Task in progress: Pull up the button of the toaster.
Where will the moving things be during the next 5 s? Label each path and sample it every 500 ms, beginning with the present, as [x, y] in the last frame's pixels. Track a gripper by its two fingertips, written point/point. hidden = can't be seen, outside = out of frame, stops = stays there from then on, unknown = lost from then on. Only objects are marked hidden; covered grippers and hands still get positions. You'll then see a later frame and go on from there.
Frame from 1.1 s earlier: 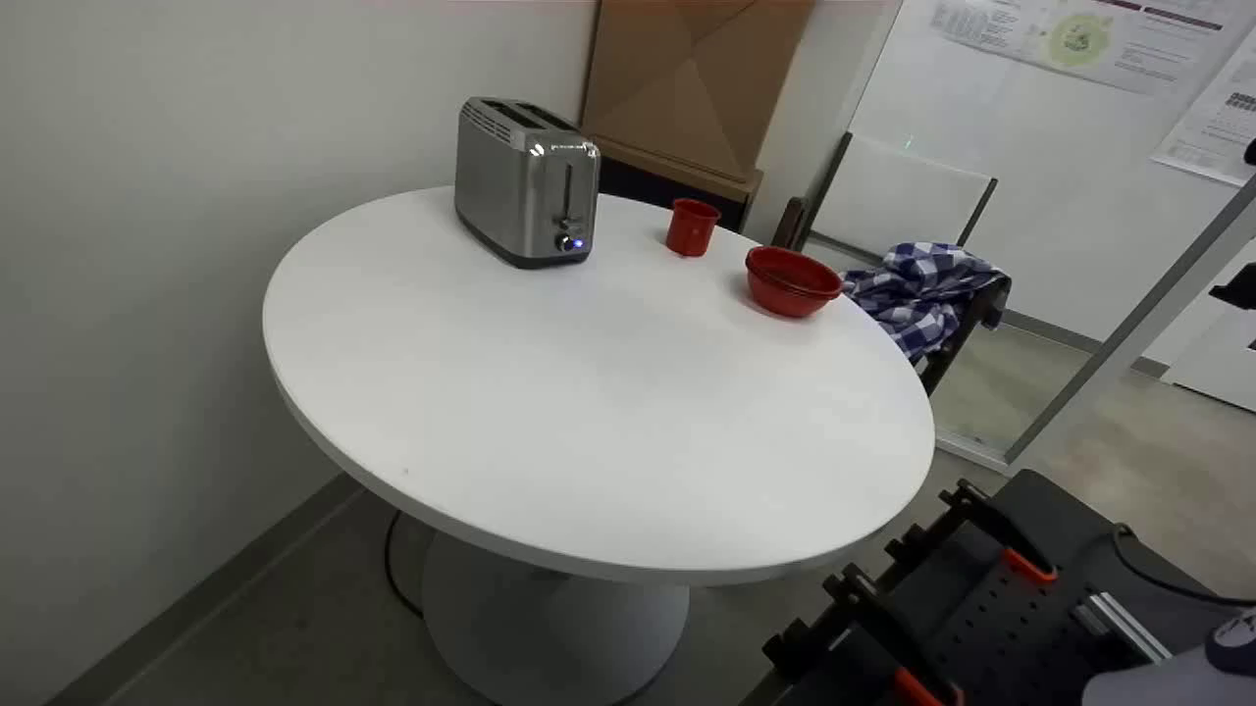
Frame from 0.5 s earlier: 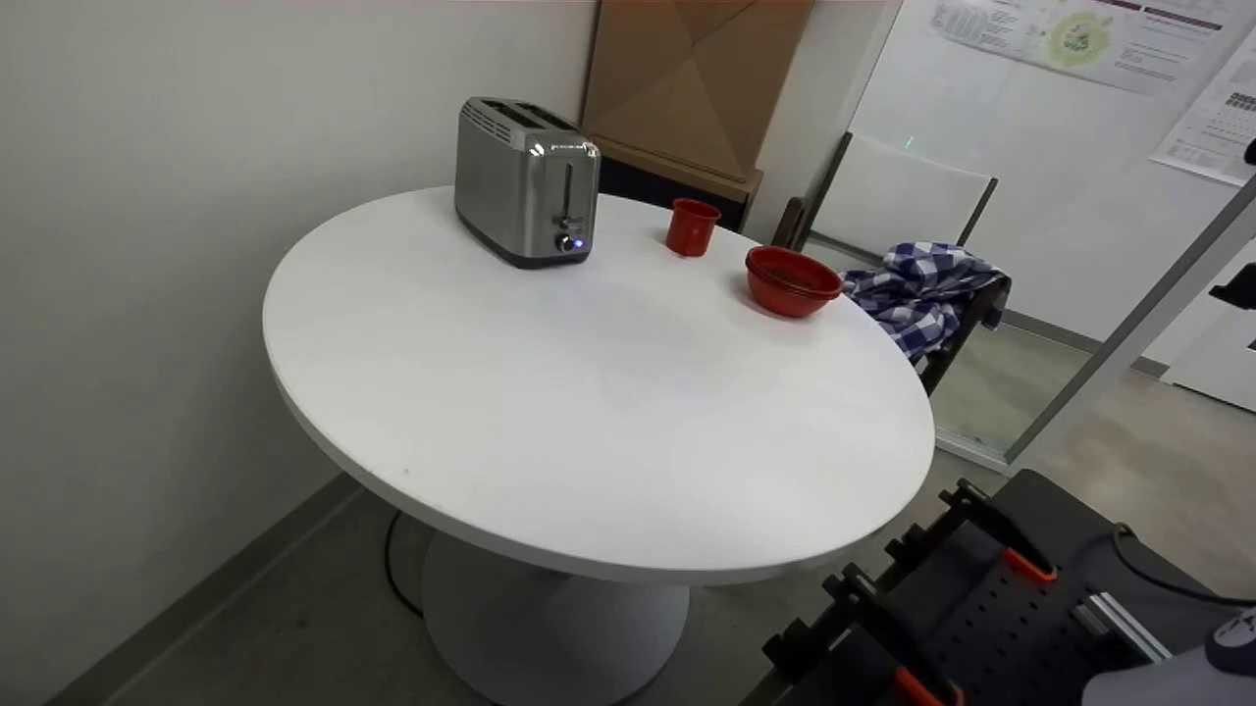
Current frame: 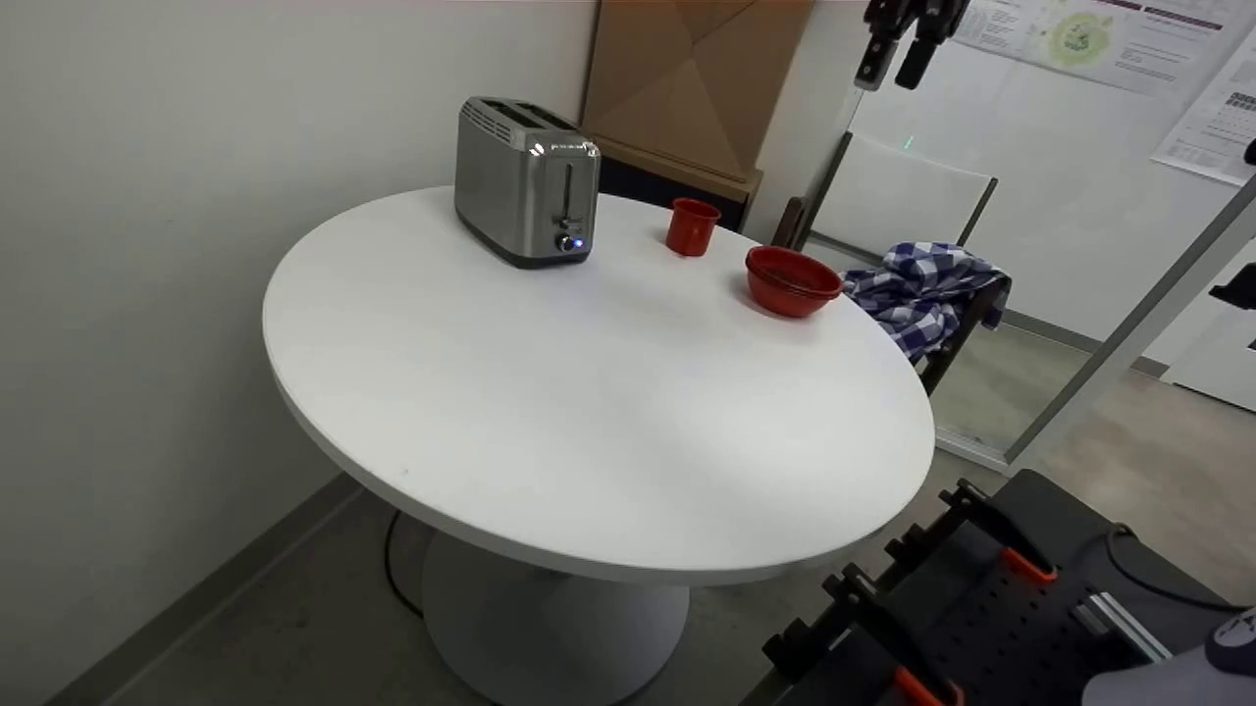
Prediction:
black toaster lever: [567, 222] [567, 222] [567, 222] [567, 222] [567, 222] [567, 222] [567, 222] [567, 222] [567, 222] [569, 205] [570, 189]
gripper: [902, 87]/[864, 88] [801, 151]/[764, 163] [731, 180]/[697, 199] [685, 180]/[651, 202] [657, 189]/[623, 212] [648, 205]/[613, 228] [639, 218]/[604, 241] [627, 224]/[591, 247] [620, 221]/[583, 244] [616, 231]/[577, 252] [620, 203]/[574, 213]

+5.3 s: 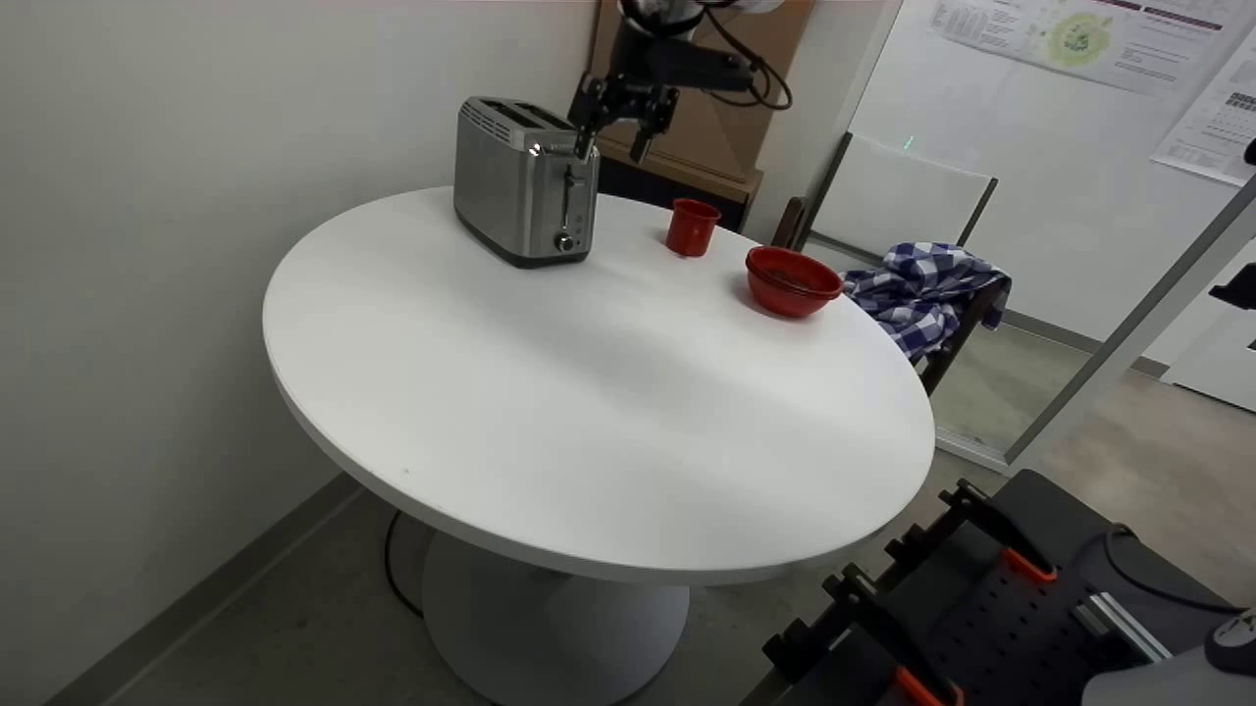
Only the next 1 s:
gripper: [632, 160]/[582, 160] [685, 111]/[631, 98] [769, 85]/[720, 68]

